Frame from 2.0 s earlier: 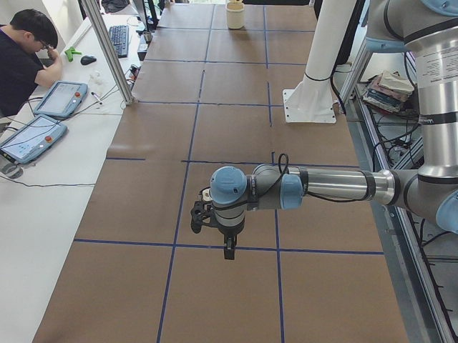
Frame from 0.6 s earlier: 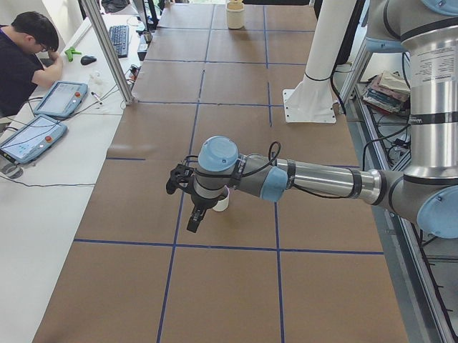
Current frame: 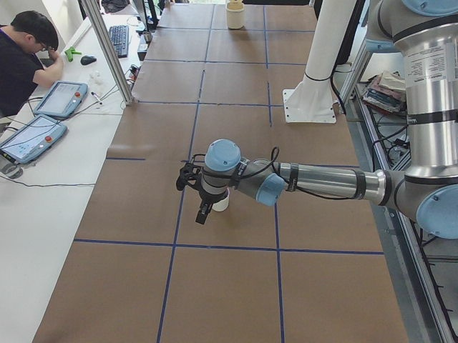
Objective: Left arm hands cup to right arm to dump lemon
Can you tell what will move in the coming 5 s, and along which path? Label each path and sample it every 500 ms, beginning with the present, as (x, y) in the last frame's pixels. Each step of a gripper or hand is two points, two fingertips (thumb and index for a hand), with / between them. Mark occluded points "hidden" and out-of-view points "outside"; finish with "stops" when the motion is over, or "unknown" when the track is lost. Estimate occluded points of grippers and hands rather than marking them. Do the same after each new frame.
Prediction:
white mug: (219, 199) (219, 199) (219, 199) (219, 199) (217, 198) (211, 196) (207, 166) (203, 136) (210, 112) (210, 102) (211, 92)
robot's left gripper: (201, 220)/(211, 198) (213, 213)/(218, 194) (215, 210)/(218, 193) (213, 209)/(217, 194) (215, 205)/(216, 199) (210, 199)/(210, 198) (203, 171)/(203, 170) (205, 136)/(204, 135) (215, 110)/(215, 110) (218, 99)/(218, 98) (216, 92)/(216, 91)
robot's right gripper: (236, 1)/outside (236, 1)/outside (236, 1)/outside (236, 1)/outside (236, 1)/outside outside outside (221, 11)/(210, 6) (217, 32)/(204, 27) (224, 58)/(210, 53) (234, 73)/(221, 66)

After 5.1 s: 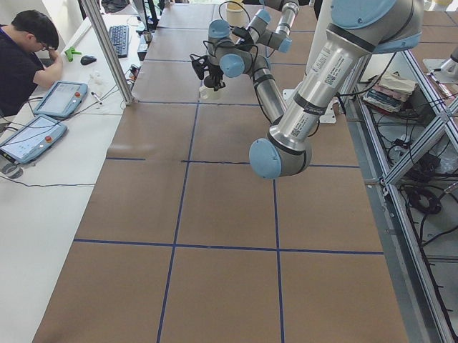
white mug: (211, 91) (216, 82) (220, 75) (221, 74) (222, 74) (225, 72) (226, 70) (227, 69) (228, 68) (217, 56) (204, 42)
robot's left gripper: (216, 91)/(216, 90) (222, 82)/(221, 81) (225, 74)/(225, 73) (226, 75)/(226, 74) (227, 75)/(227, 74) (229, 73)/(229, 72) (232, 69)/(232, 68) (239, 68)/(236, 60) (241, 81)/(236, 65) (233, 110)/(233, 96) (228, 125)/(230, 111)
robot's right gripper: (235, 73)/(221, 66) (235, 75)/(222, 66) (235, 75)/(222, 66) (234, 75)/(222, 66) (234, 75)/(222, 66) (234, 75)/(222, 66) (234, 75)/(222, 66) (233, 74)/(222, 66) (233, 75)/(222, 67) (226, 71)/(217, 63) (206, 56)/(201, 48)

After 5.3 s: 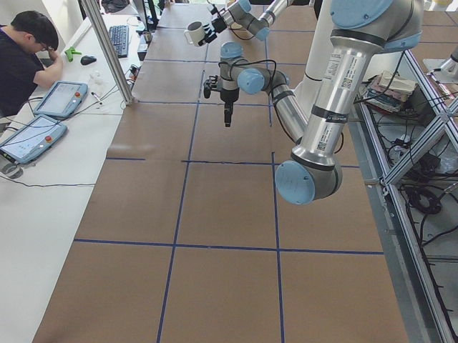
white mug: (195, 33) (207, 22) (218, 11) (229, 4) (235, 3) (237, 3) hidden hidden hidden hidden hidden
robot's right gripper: (199, 45)/(196, 39) (203, 26)/(201, 20) (219, 14)/(217, 10) (230, 12)/(228, 10) (240, 4)/(238, 7) (239, 1)/(238, 9) outside/(238, 5) outside/(236, 1) outside outside outside

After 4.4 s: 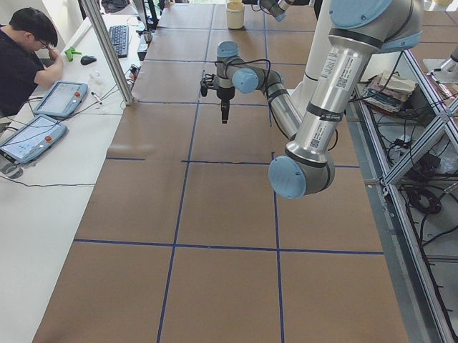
white mug: hidden hidden hidden hidden hidden hidden hidden hidden hidden (203, 12) (203, 39)
robot's left gripper: (225, 123)/(225, 110) (224, 122)/(225, 109) (224, 122)/(224, 108) (224, 122)/(224, 109) (224, 122)/(224, 108) (224, 123)/(224, 109) (224, 123)/(224, 110) (223, 123)/(224, 109) (221, 117)/(224, 104) (222, 113)/(223, 100) (222, 103)/(220, 94)
robot's right gripper: outside outside outside outside outside outside outside outside outside (203, 20)/(198, 14) (203, 54)/(199, 44)

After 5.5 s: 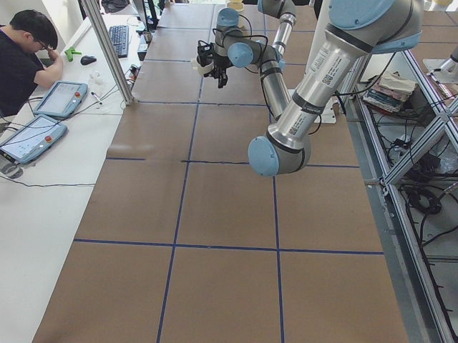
white mug: (203, 65) (208, 70) (214, 75) (217, 77) (218, 78) (218, 80) (215, 82) (206, 88) (188, 105) (178, 124) (188, 151)
hand on the right: (49, 51)/(47, 46) (49, 51)/(46, 46) (49, 50)/(45, 45) (49, 50)/(45, 45) (49, 50)/(46, 45) (49, 51)/(46, 46) (49, 51)/(45, 46) (49, 53)/(44, 46) (63, 55)/(65, 50) (73, 56)/(81, 52) (74, 57)/(81, 53)
robot's left gripper: (221, 88)/(218, 79) (220, 80)/(217, 71) (218, 82)/(215, 73) (221, 85)/(218, 76) (222, 84)/(220, 78) (222, 83)/(222, 82) (219, 85)/(219, 85) (209, 91)/(209, 90) (187, 101)/(187, 100) (177, 125)/(177, 125) (188, 154)/(188, 153)
robot's right gripper: (204, 76)/(200, 64) (214, 85)/(209, 73) (218, 88)/(213, 77) (219, 89)/(214, 77) (220, 89)/(215, 78) (220, 89)/(215, 77) (221, 89)/(215, 76) (221, 89)/(215, 77) (221, 87)/(215, 75) (213, 82)/(208, 70) (192, 77)/(188, 65)

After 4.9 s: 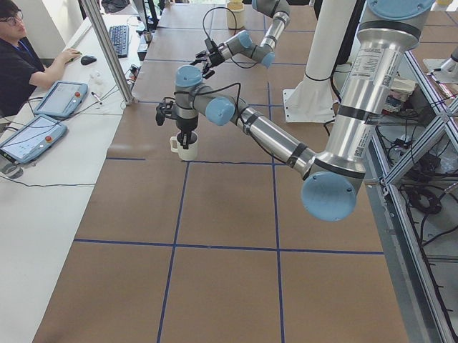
white mug: (186, 146) (199, 174) (205, 182) (208, 187) (212, 192) (213, 193) hidden hidden hidden hidden (213, 193)
robot's left gripper: (186, 149)/(186, 148) (199, 177)/(199, 177) (205, 191)/(205, 190) (211, 195)/(211, 194) (213, 197)/(213, 193) (208, 207)/(212, 189) (208, 238)/(216, 215) (215, 247)/(223, 223) (225, 249)/(231, 223) (232, 252)/(237, 226) (232, 252)/(237, 226)
robot's right gripper: (196, 79)/(191, 66) (184, 66)/(181, 55) (187, 45)/(185, 37) (193, 31)/(190, 25) (196, 30)/(193, 24) (199, 27)/(196, 20) (206, 17)/(202, 11) (222, 14)/(220, 7) (234, 7)/(232, 0) (238, 5)/outside (240, 5)/outside

